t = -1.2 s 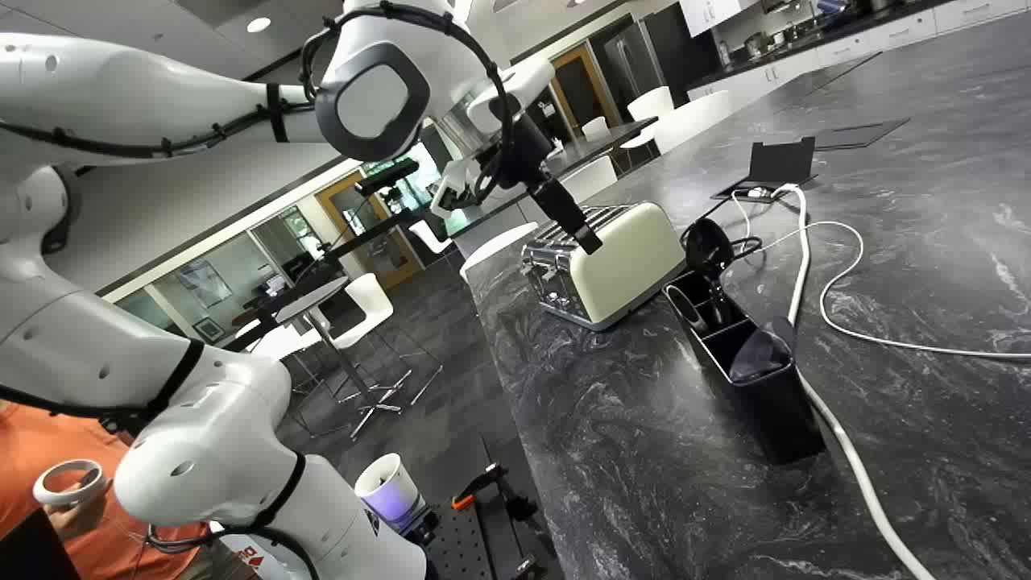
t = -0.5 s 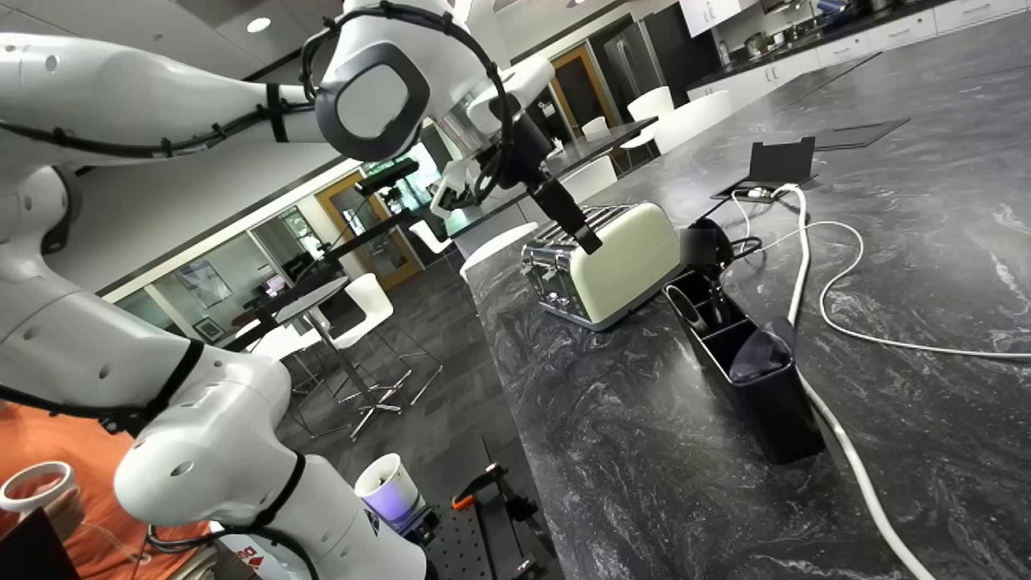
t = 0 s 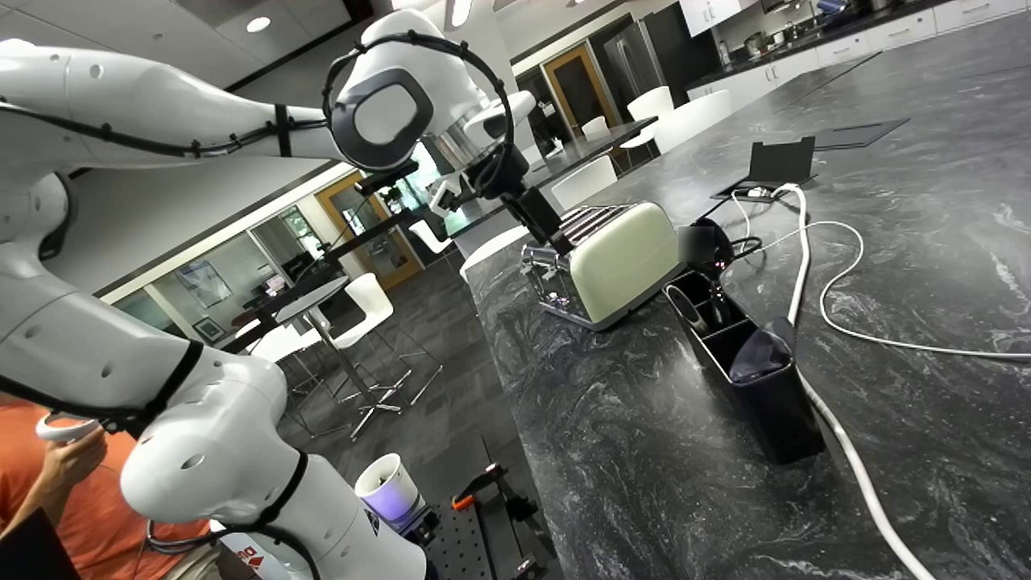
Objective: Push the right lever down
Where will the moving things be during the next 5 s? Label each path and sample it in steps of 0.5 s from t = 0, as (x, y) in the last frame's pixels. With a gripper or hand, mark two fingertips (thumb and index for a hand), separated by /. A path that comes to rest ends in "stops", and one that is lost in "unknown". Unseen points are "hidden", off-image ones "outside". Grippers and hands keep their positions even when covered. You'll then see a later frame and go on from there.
toaster lever: (544, 274) (544, 274) (544, 274) (544, 274) (544, 274) (546, 277) (549, 284) (553, 292) (556, 297) stops
human hand: (66, 440)/(101, 432) (91, 430)/(122, 424) (116, 420)/(142, 416) (117, 419)/(143, 414) (116, 414)/(143, 408) (119, 419)/(146, 413) (129, 432)/(156, 425) (142, 447)/(168, 439) (146, 454)/(172, 446) (148, 459)/(174, 452) (127, 443)/(156, 438)
gripper: (568, 250)/(547, 240) (538, 259)/(520, 254) (533, 265)/(521, 264) (540, 265)/(538, 265) (540, 267)/(540, 267) (543, 274)/(542, 274) (546, 279)/(546, 279) (555, 286)/(555, 286) (559, 294)/(559, 294) stops

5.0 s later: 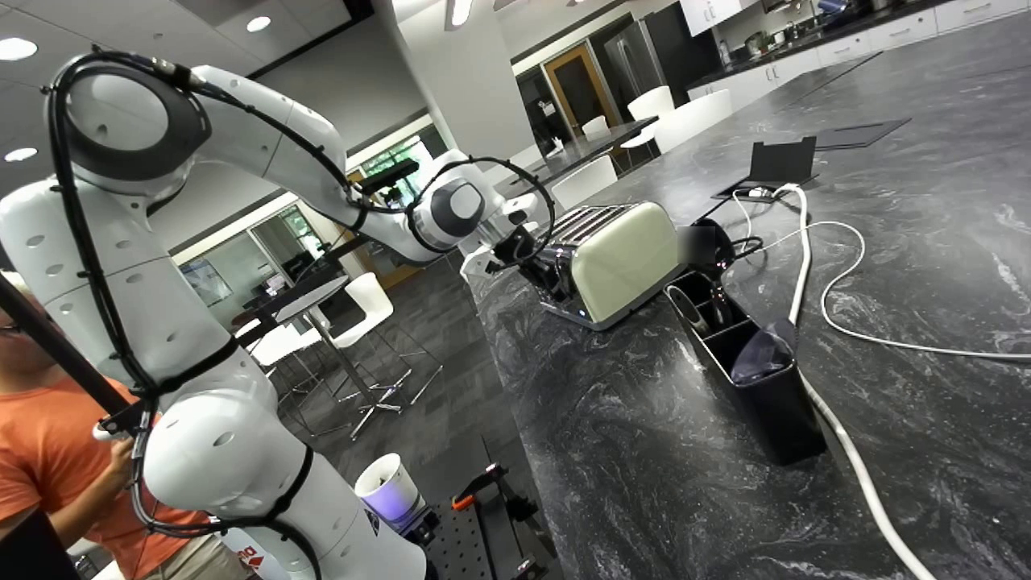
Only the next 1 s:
human hand: (127, 443)/(156, 438) (87, 419)/(118, 413) (45, 398)/(71, 390)
gripper: (561, 297)/(561, 297) (560, 289)/(560, 289) (549, 260)/(549, 260)

